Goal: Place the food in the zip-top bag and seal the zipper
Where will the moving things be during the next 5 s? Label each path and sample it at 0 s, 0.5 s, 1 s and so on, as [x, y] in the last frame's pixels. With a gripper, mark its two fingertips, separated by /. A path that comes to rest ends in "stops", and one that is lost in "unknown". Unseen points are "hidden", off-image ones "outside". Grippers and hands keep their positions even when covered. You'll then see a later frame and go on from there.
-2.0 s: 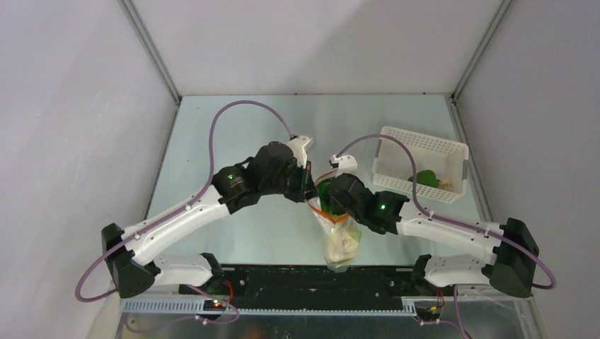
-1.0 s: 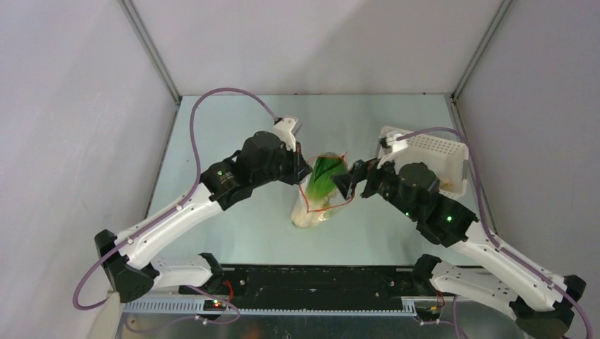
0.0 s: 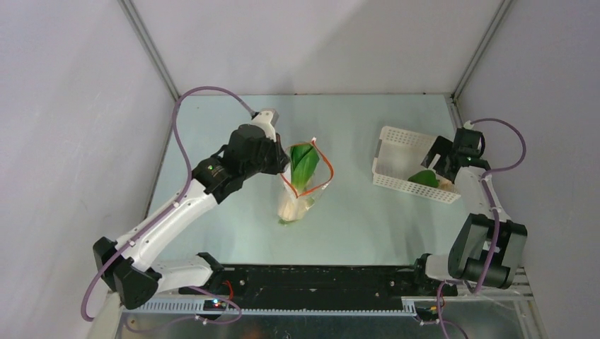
round dark green vegetable: [425, 179] [425, 179] [425, 178] [423, 172] [401, 168] [346, 172] [320, 172] [316, 176] [317, 180] [322, 181] [322, 183]
robot's left gripper: [289, 159]/[289, 159] [293, 157]/[293, 157] [294, 157]/[294, 157] [294, 157]/[294, 157] [295, 158]/[295, 158] [299, 160]/[299, 160] stops
robot's right gripper: [428, 164]/[453, 177] [415, 169]/[440, 179] [409, 176]/[434, 184] [410, 172]/[432, 180] [409, 142]/[432, 152] [318, 160]/[338, 151] [312, 166]/[337, 155] [308, 172]/[333, 161] [304, 176]/[331, 164] [314, 163]/[343, 156] [337, 169]/[363, 169]

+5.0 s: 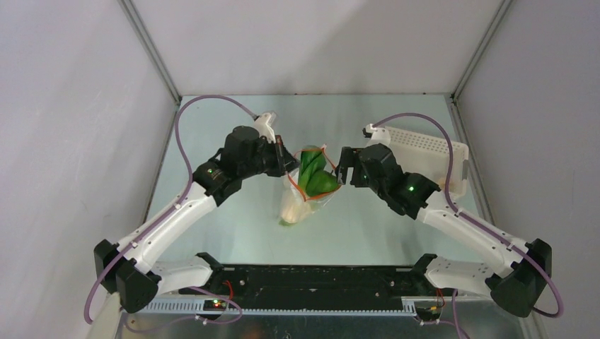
round dark green vegetable: [322, 183] [322, 186] [321, 188] [320, 189] [309, 184] [323, 191] [331, 184] [337, 182] [335, 191] [333, 196] [334, 196]
leafy green bok choy: [308, 173] [309, 174] [310, 174] [315, 171] [311, 164] [312, 167] [306, 173] hidden hidden [303, 189] [302, 189]
white cauliflower: [295, 210] [294, 211] [296, 211] [309, 210] [295, 203] [327, 207] [317, 198] [301, 197] [298, 199] stops
robot's left gripper: [300, 163]/[300, 163] [301, 164]/[301, 164] [300, 163]/[300, 163] [295, 159]/[295, 159] [309, 159]/[309, 159] [304, 171]/[304, 171] [319, 181]/[319, 181] [325, 175]/[337, 172] [282, 174]/[302, 185] [273, 177]/[290, 191] [275, 171]/[283, 191]
robot's right gripper: [337, 170]/[362, 169] [337, 177]/[351, 177] [335, 180]/[335, 180] [332, 174]/[332, 174] [318, 162]/[318, 162] [318, 151]/[318, 151] [305, 155]/[305, 155] [304, 162]/[304, 162] [305, 169]/[305, 169] [310, 168]/[310, 168] [310, 169]/[310, 169]

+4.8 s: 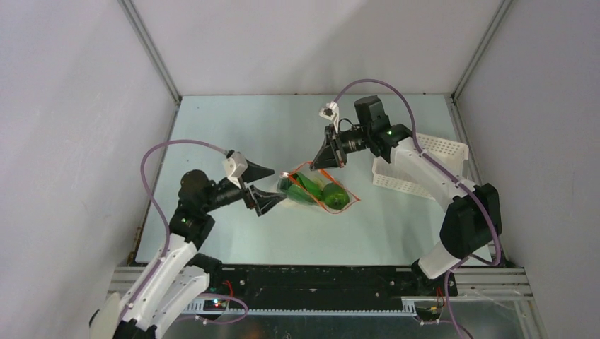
clear zip-top bag with orange zipper: [315, 190] [315, 191] [314, 191] [312, 192] [308, 200] [304, 209] stops
round dark green vegetable: [335, 196] [334, 197] [335, 195] [335, 191] [333, 194] [332, 201] [332, 209] stops
leafy green bok choy: [302, 188] [302, 190] [301, 192] [300, 194] [299, 202] [298, 210] stops
white cauliflower: [294, 198] [294, 198] [293, 201] [290, 206] [285, 215] [281, 223] stops
robot's left gripper: [275, 172]/[286, 193] [279, 172]/[284, 191] [285, 179]/[286, 188] [293, 190]/[293, 190] [294, 197]/[294, 197] [293, 200]/[293, 200] [292, 200]/[292, 200] [291, 199]/[291, 199] [287, 194]/[287, 194] [291, 198]/[291, 198] [290, 200]/[290, 200]
robot's right gripper: [311, 167]/[311, 167] [308, 169]/[308, 169] [305, 169]/[305, 169] [306, 168]/[306, 167] [315, 169]/[321, 156] [301, 188]/[301, 188] [294, 212]/[294, 212] [297, 208]/[301, 198] [306, 199]/[314, 171] [294, 202]/[293, 171] [284, 201]/[281, 182]

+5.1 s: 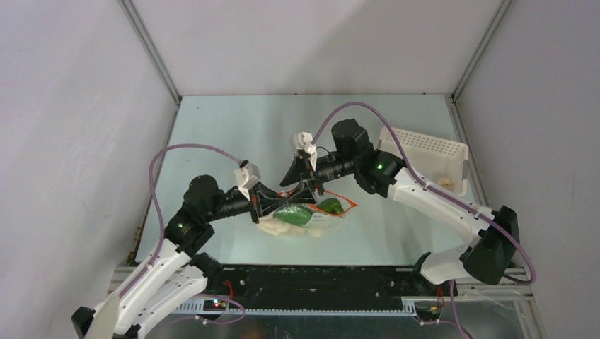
clear zip-top bag with orange zipper: [304, 213] [304, 213] [304, 212] [303, 210] [302, 207] [301, 204] [300, 201] [298, 198] [295, 195] [295, 193] [292, 188]
round dark green vegetable: [330, 207] [330, 208] [330, 207] [329, 205] [328, 203] [328, 201] [327, 199] [324, 196] [322, 192] [321, 187] [317, 181]
leafy green bok choy: [295, 214] [295, 214] [295, 213] [293, 210] [291, 206] [289, 202] [286, 199] [283, 196] [281, 192] [279, 190] [276, 186]
white cauliflower: [280, 226] [280, 226] [280, 225] [280, 222] [279, 219] [277, 217] [277, 214] [277, 212] [277, 208] [276, 206] [275, 202]
robot's left gripper: [290, 200]/[290, 200] [290, 199]/[290, 199] [288, 195]/[288, 195] [285, 193]/[285, 193] [282, 188]/[282, 188] [278, 186]/[278, 186] [273, 183]/[273, 183] [270, 180]/[270, 180] [265, 177]/[265, 177] [262, 175]/[262, 175] [257, 171]/[257, 171]
robot's right gripper: [283, 201]/[280, 185] [281, 199]/[280, 193] [280, 194]/[280, 194] [285, 192]/[285, 192] [303, 188]/[303, 188] [311, 189]/[311, 189] [324, 188]/[324, 188] [337, 188]/[337, 188] [346, 184]/[346, 184] [348, 178]/[348, 178] [344, 170]/[344, 170]

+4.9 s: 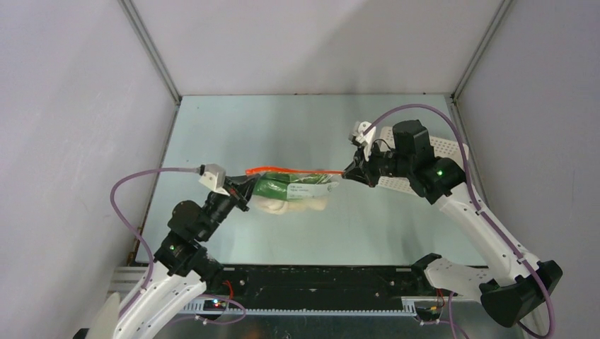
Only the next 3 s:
clear zip-top bag with orange zipper: [292, 190] [292, 182] [299, 161] [308, 137] [323, 134] stops
round dark green vegetable: [318, 183] [316, 174] [319, 153] [327, 134] [340, 127] stops
leafy green bok choy: [277, 187] [276, 179] [285, 156] [301, 130] [322, 125] stops
white cauliflower: [275, 203] [276, 197] [285, 176] [301, 159] [311, 147] stops
robot's left gripper: [258, 173]/[258, 173] [257, 162]/[257, 162] [267, 141]/[267, 141] [256, 109]/[277, 110] [245, 123]/[267, 124] [221, 140]/[245, 137] [215, 164]/[237, 155]
robot's right gripper: [345, 172]/[345, 172] [343, 162]/[343, 162] [346, 145]/[346, 145] [351, 122]/[351, 122] [362, 115]/[363, 115] [369, 99]/[391, 99] [394, 160]/[420, 164]

